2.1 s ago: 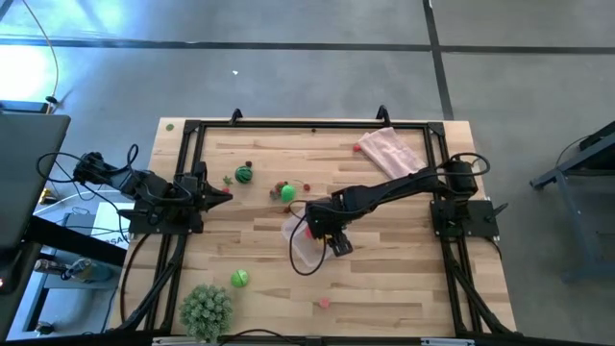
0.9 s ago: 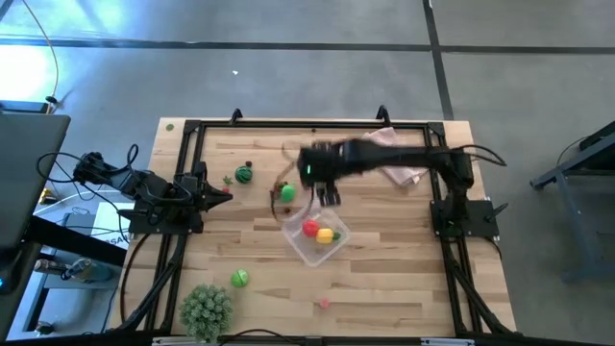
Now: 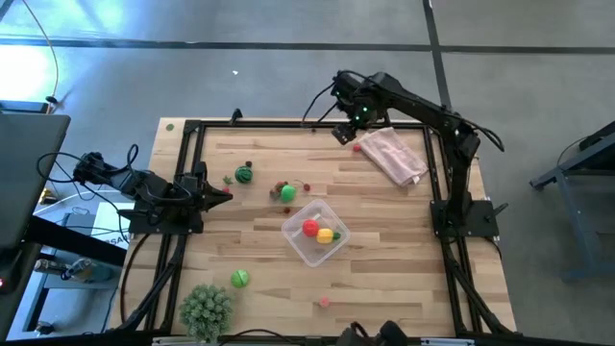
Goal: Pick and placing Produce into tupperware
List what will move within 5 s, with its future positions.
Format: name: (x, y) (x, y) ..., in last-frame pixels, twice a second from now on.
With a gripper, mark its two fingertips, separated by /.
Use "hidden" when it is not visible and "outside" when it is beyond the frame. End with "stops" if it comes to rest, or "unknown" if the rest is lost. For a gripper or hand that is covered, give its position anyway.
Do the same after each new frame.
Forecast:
robot's right gripper: (347, 139)/(358, 131) (348, 150)/(360, 146) (345, 149)/(356, 144) (347, 154)/(358, 148) (343, 159)/(353, 152) (344, 156)/(353, 149) (346, 155)/(353, 150) (348, 154)/(352, 151) (348, 152)/(351, 149) (327, 126)/(329, 123) (325, 147)/(327, 142)

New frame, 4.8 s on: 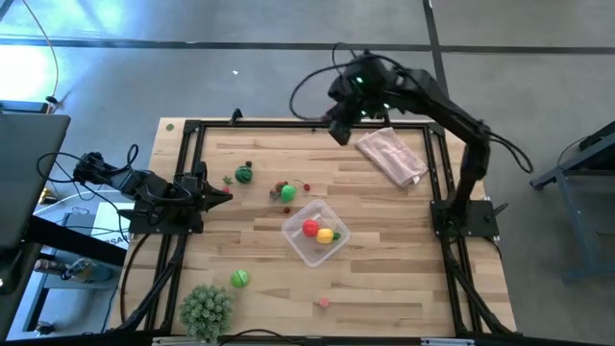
robot's right gripper: (325, 124)/(326, 120) (321, 197)/(322, 193) (323, 219)/(324, 215) (322, 223)/(322, 219) (322, 225)/(322, 219) (320, 220)/(320, 212) (319, 196)/(322, 187) (349, 219)/(351, 209) (373, 276)/(369, 266) (352, 293)/(347, 284) (333, 296)/(328, 287)

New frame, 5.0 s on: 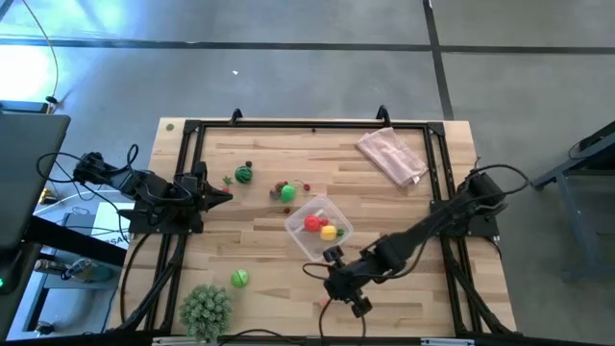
robot's right gripper: (333, 296)/(328, 287) (329, 303)/(324, 295) (328, 311)/(323, 299) (328, 311)/(323, 299) (327, 311)/(322, 299) (327, 312)/(322, 300) (327, 311)/(322, 300) (327, 312)/(323, 303) (327, 311)/(323, 303) (322, 305)/(318, 297) (312, 273)/(309, 264)

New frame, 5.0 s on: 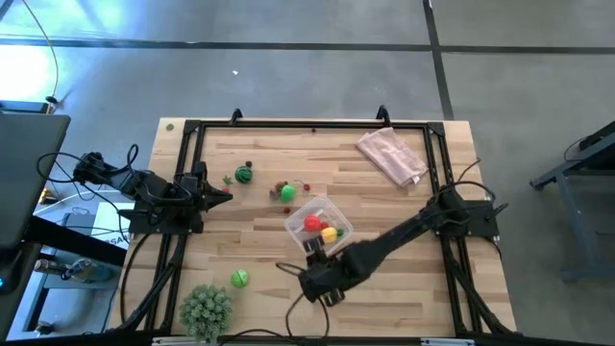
robot's right gripper: (312, 273)/(309, 264) (308, 223)/(307, 213) (314, 243)/(313, 235) (316, 246)/(314, 238) (313, 241)/(311, 234) (309, 242)/(309, 234) (310, 243)/(309, 234) (310, 241)/(310, 230) (307, 217)/(307, 204) (314, 174)/(319, 162) (314, 171)/(319, 163)

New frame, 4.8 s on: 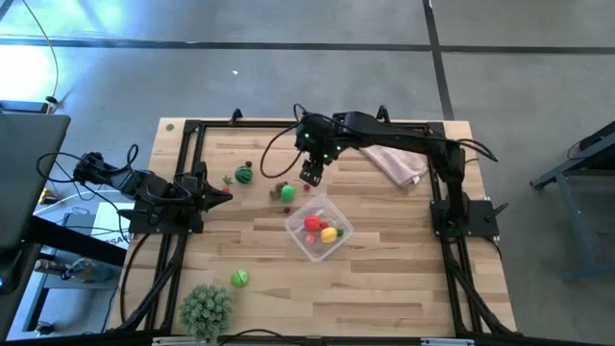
dark red cherry: (307, 186) hidden hidden hidden hidden hidden hidden hidden hidden (328, 154) hidden
robot's right gripper: (307, 170)/(311, 161) (310, 182)/(314, 174) (305, 185)/(309, 177) (305, 190)/(308, 182) (306, 192)/(308, 184) (306, 189)/(307, 183) (306, 187)/(307, 184) (305, 185)/(305, 182) (305, 147)/(306, 144) (335, 175)/(335, 172) (323, 229)/(323, 226)

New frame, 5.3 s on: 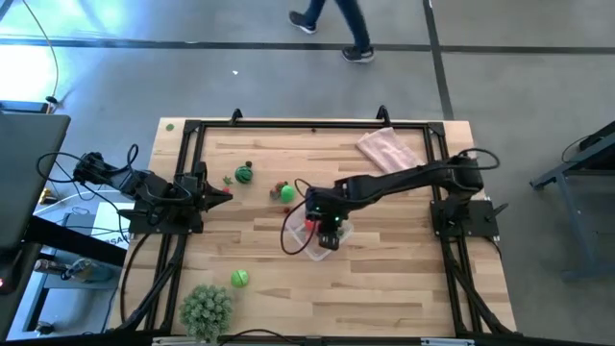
robot's right gripper: (319, 236)/(319, 233) (315, 233)/(315, 230) (316, 236)/(316, 230) (316, 236)/(316, 230) (323, 190)/(325, 184) (330, 149)/(333, 145) (325, 139)/(329, 137) (315, 132)/(320, 130) (311, 136)/(316, 135) (309, 132)/(314, 132) (309, 131)/(318, 131)

